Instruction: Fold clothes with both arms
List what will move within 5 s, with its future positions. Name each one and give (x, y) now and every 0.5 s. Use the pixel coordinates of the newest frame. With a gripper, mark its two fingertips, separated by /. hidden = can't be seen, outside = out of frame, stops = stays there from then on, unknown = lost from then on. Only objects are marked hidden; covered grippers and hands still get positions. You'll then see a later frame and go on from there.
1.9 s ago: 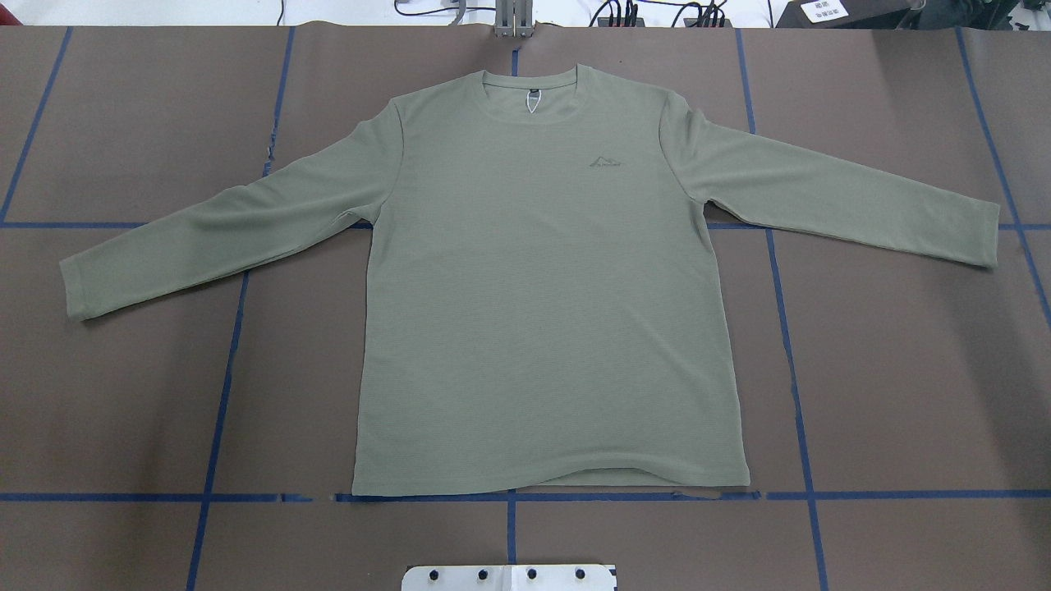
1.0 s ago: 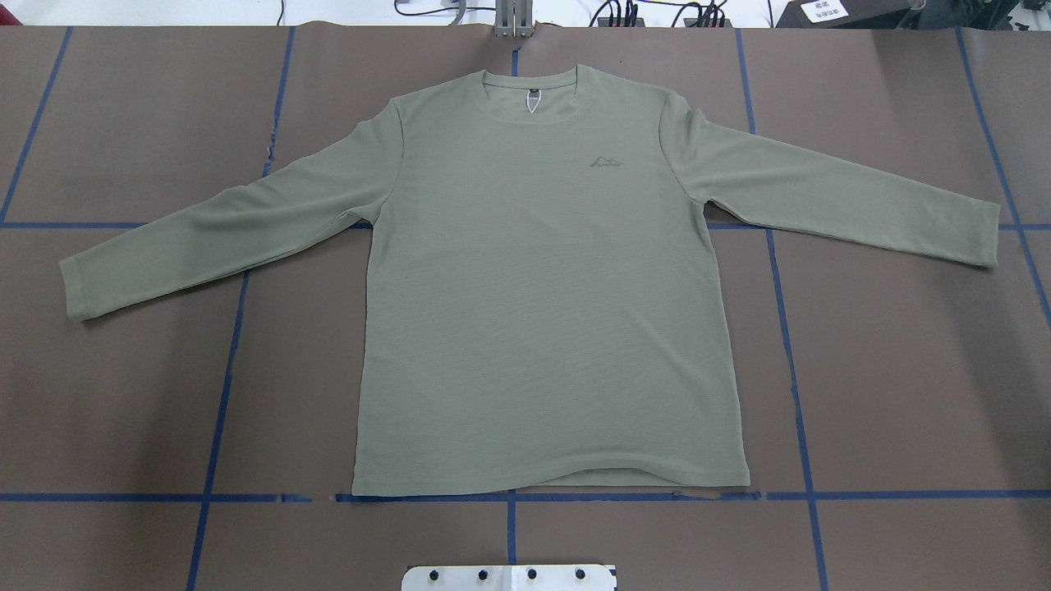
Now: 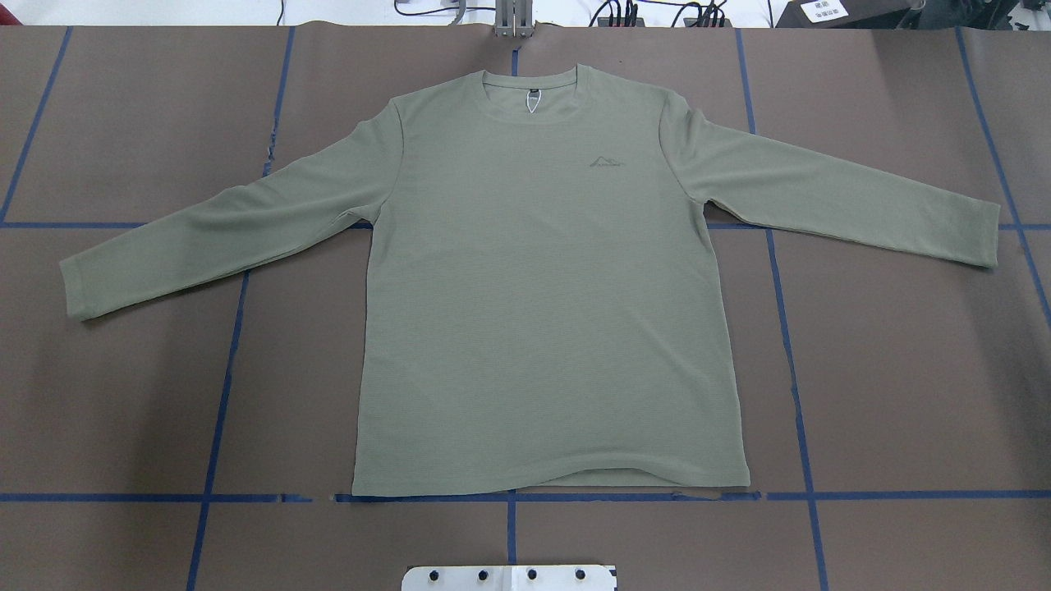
robot's right gripper: outside (1033, 213)/outside (1000, 218)/(1046, 203) (980, 218)/(1025, 203) (984, 218)/(1030, 201) (977, 219)/(1024, 204) (965, 232)/(1012, 218) (969, 239)/(1017, 226) (971, 237)/(1008, 228) (976, 231)/(990, 228) (977, 224)/(979, 223)

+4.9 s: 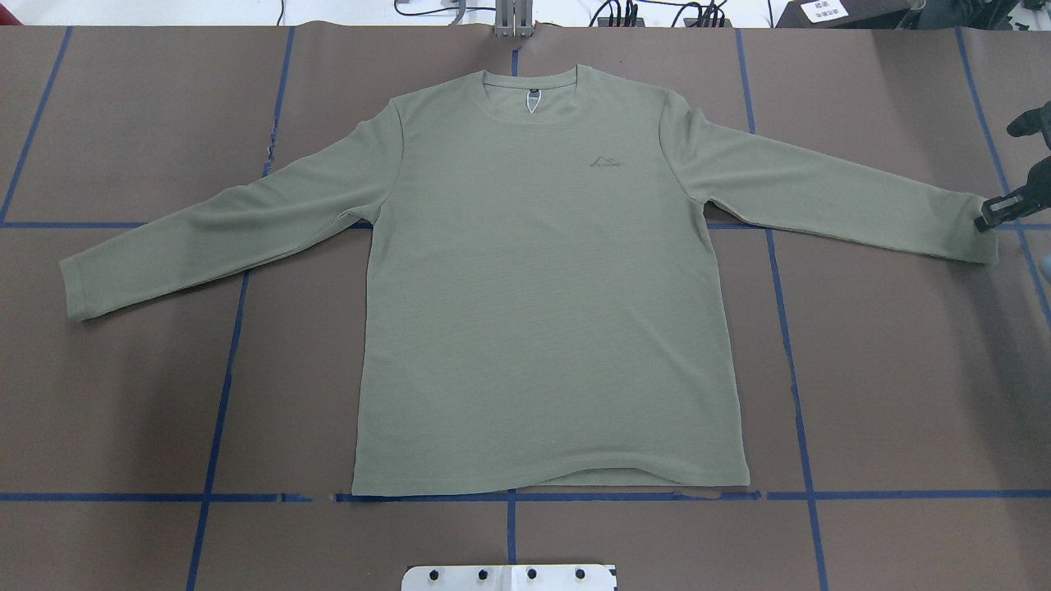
green long-sleeve shirt: (540, 276) (534, 276) (526, 276) (516, 280) (506, 285) stops
robot's left gripper: outside outside outside outside outside outside outside outside outside outside outside/(54, 240)
robot's right gripper: (979, 226)/(981, 225) (952, 207)/(953, 207) (860, 151)/(862, 151) (681, 113)/(682, 113) (495, 112)/(497, 113) (398, 146)/(400, 146) (407, 173)/(409, 173) (369, 191)/(376, 191) (329, 187)/(390, 190) (378, 178)/(445, 184) (559, 183)/(624, 182)

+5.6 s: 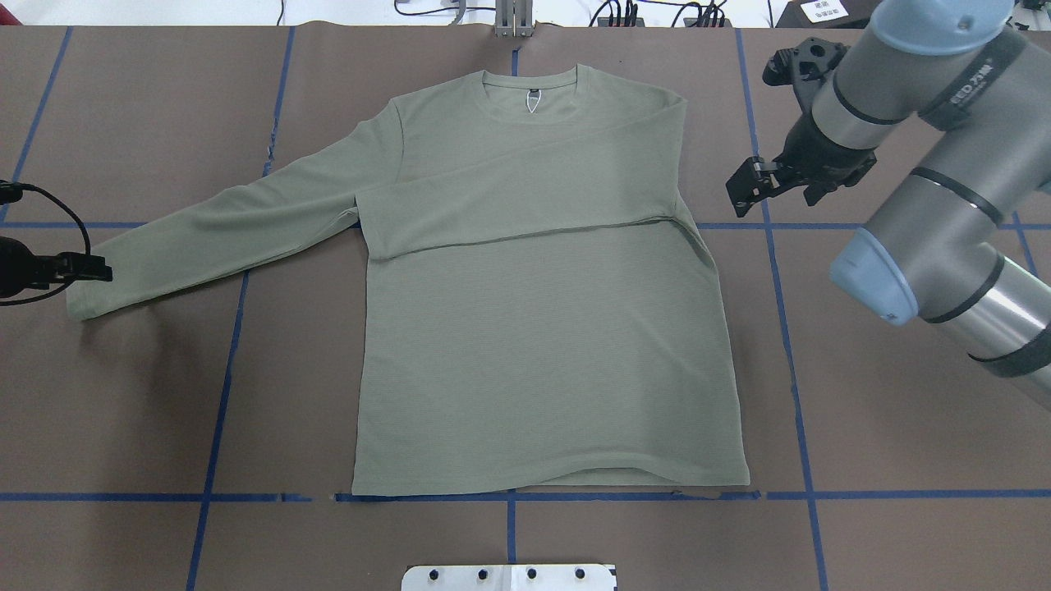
robot's left gripper: (48, 282)/(107, 275) (35, 292)/(95, 285) (38, 293)/(96, 286) (39, 296)/(94, 289) (46, 295)/(95, 288) (51, 293)/(94, 288) (53, 294)/(93, 288) (59, 293)/(89, 289) (64, 292)/(85, 289) (78, 288)/(80, 288) (101, 277)/(103, 277)
robot's right gripper: (736, 211)/(801, 200) (825, 223)/(888, 211) (835, 222)/(898, 210) (838, 218)/(901, 206) (840, 216)/(903, 205) (842, 216)/(905, 205) (842, 217)/(905, 205) (843, 216)/(906, 205) (844, 215)/(907, 204) (847, 215)/(910, 204) (867, 227)/(931, 217)

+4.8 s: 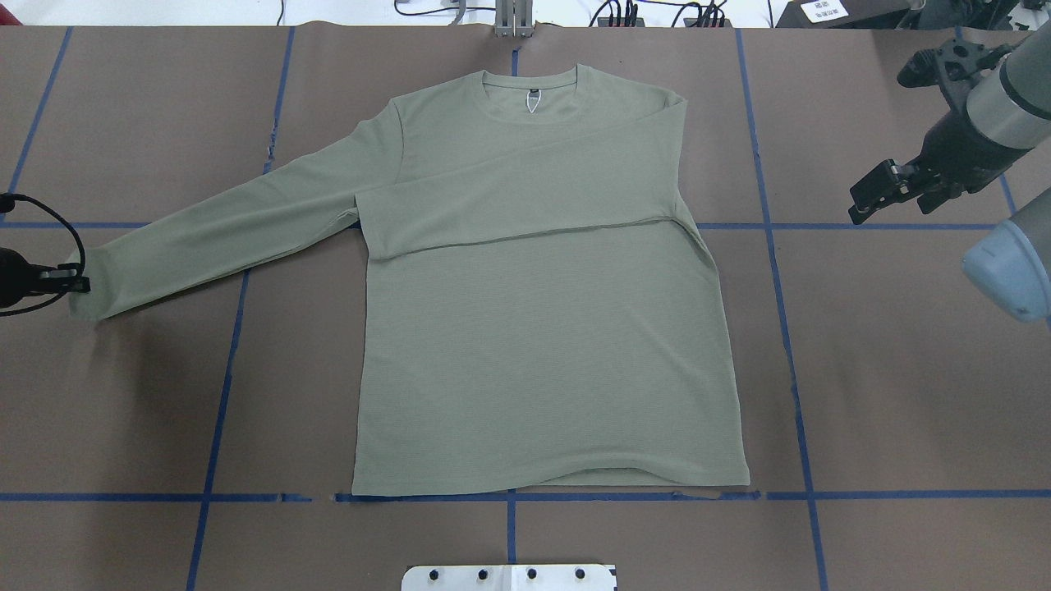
green long-sleeve shirt: (501, 287) (511, 287) (528, 288) (540, 290) stops
robot's left gripper: (85, 285)/(87, 285) (147, 249)/(149, 249) (275, 177)/(277, 176) (423, 93)/(425, 92) (570, 98)/(573, 97) (598, 139)/(600, 138) (645, 179)/(647, 178) (672, 204)/(674, 203) (684, 234)/(718, 214) (639, 233)/(700, 202) (513, 266)/(577, 245)
robot's right gripper: (854, 219)/(918, 209) (888, 241)/(953, 232) (948, 267)/(1016, 257) (994, 283)/outside (997, 283)/outside (996, 282)/outside (994, 281)/outside (990, 277)/outside (981, 268)/(1049, 261) (966, 257)/(1033, 250) (882, 262)/(946, 262)

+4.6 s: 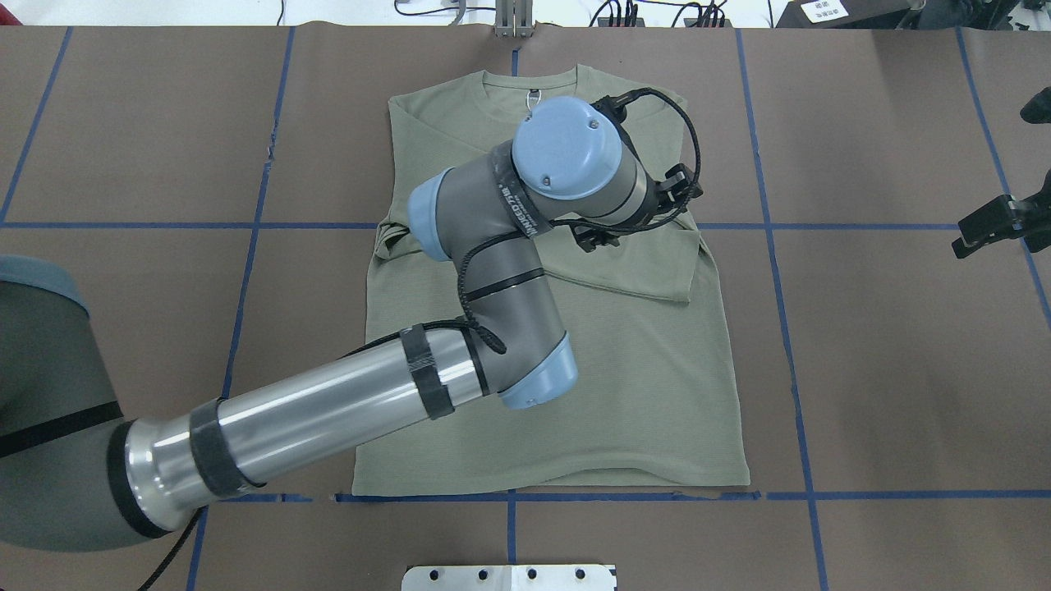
robot's left gripper: (615, 238)/(676, 208) (477, 276)/(542, 257) (386, 302)/(454, 288) (359, 315)/(429, 303) stops
robot's right gripper: (956, 253)/(1023, 247) (855, 272)/(918, 274) (780, 346)/(843, 351) (713, 429)/(777, 434) (682, 450)/(746, 455) (696, 451)/(759, 456) (702, 453)/(759, 458) (712, 456)/(746, 459) (714, 459)/(749, 462) (720, 462)/(752, 465) (732, 464)/(734, 465)

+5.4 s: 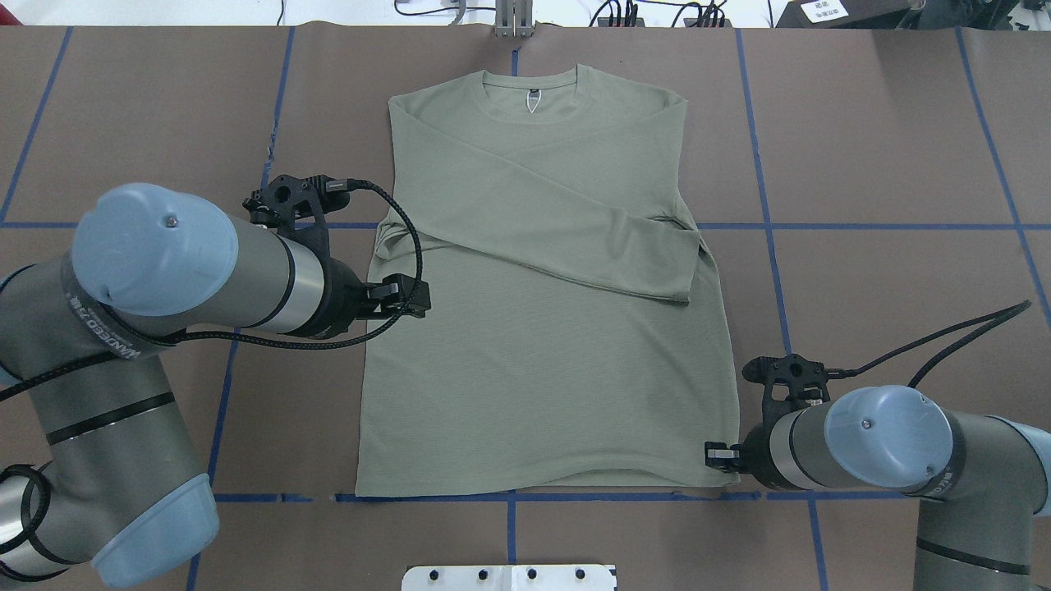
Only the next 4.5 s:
green long-sleeve shirt: (547, 294) (547, 294) (547, 294) (547, 294) (547, 294) (547, 294) (547, 294) (547, 294) (547, 311) (547, 356)
robot's left gripper: (349, 324)/(419, 312) (345, 424)/(413, 408) (346, 484)/(411, 466) (345, 487)/(405, 470) (355, 483)/(394, 473) (356, 483)/(392, 473) (364, 481)/(385, 475) (378, 478)/(380, 477) (369, 485)/(372, 484) (366, 559)/(370, 559)
robot's right gripper: (726, 463)/(728, 463) (720, 457)/(723, 457) (721, 448)/(724, 448) (720, 446)/(722, 446) (721, 443)/(724, 443) (722, 440)/(725, 440) (724, 437)/(727, 438) (729, 430)/(732, 430) (741, 450)/(744, 450) (758, 508)/(760, 508)

